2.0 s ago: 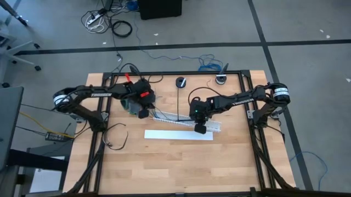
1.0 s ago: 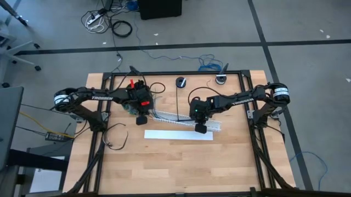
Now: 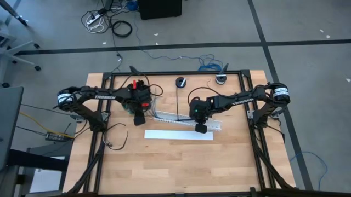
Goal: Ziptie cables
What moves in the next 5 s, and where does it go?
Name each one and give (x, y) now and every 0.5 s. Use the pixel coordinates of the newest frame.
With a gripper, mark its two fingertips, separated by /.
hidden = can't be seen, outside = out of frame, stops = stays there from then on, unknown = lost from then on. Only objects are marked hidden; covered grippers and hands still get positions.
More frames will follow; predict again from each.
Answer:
white slotted cable duct: (186, 120) (188, 119) (189, 120) (191, 120) (191, 120) (191, 120) (190, 120) (191, 118) (190, 115) stops
bundle of thin cables: (179, 119) (181, 117) (183, 117) (185, 118) (185, 118) (185, 118) (185, 118) (186, 117) stops
black zip tie: (177, 105) (178, 102) (180, 102) (181, 102) (182, 102) (182, 102) (181, 102) (181, 102) (183, 100) (186, 99) (188, 99)
robot's left gripper: (141, 113)/(142, 118) (146, 106)/(147, 110) (148, 103)/(149, 108) (160, 103)/(160, 108) (162, 107)/(162, 112) (164, 108)/(164, 112) (163, 110)/(163, 113) (162, 110)/(162, 110) (159, 111)/(159, 111) stops
robot's right gripper: (195, 121)/(195, 121) (198, 120)/(198, 119) (204, 121)/(204, 121) (204, 121)/(204, 121) (203, 121)/(204, 121) (203, 121)/(203, 121) (203, 121)/(203, 121) (202, 121)/(202, 121) (206, 117)/(206, 117) (212, 116)/(212, 115) (217, 115)/(217, 115)

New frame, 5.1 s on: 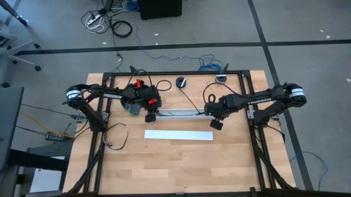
black zip tie: (189, 99) (191, 97) (197, 95) (195, 97) stops
robot's right gripper: (217, 115)/(217, 114) (219, 114)/(219, 112) (221, 111)/(221, 109) (212, 112)/(212, 110) (198, 104)/(198, 103) (198, 104)/(199, 103) (197, 105)/(197, 104) (195, 102)/(197, 100) (194, 105)/(198, 101) (192, 108)/(195, 105) (192, 107)/(194, 104)

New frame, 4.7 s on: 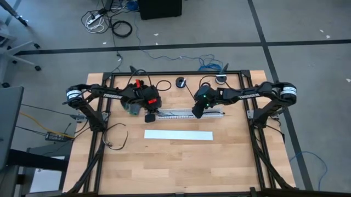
robot's right gripper: (192, 109)/(194, 105) (193, 107)/(194, 104) (194, 107)/(194, 107) (197, 104)/(197, 104) (198, 104)/(198, 104) (199, 106)/(199, 106) (201, 105)/(201, 105) (200, 107)/(200, 107) (199, 107)/(199, 107) (200, 106)/(200, 106) (202, 105)/(202, 105)

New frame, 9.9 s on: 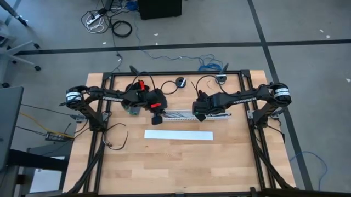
black zip tie: (201, 99) (200, 99) (200, 99) (198, 99) (198, 98) (200, 97) (200, 95) (202, 95) (205, 96) (208, 95) (211, 94)

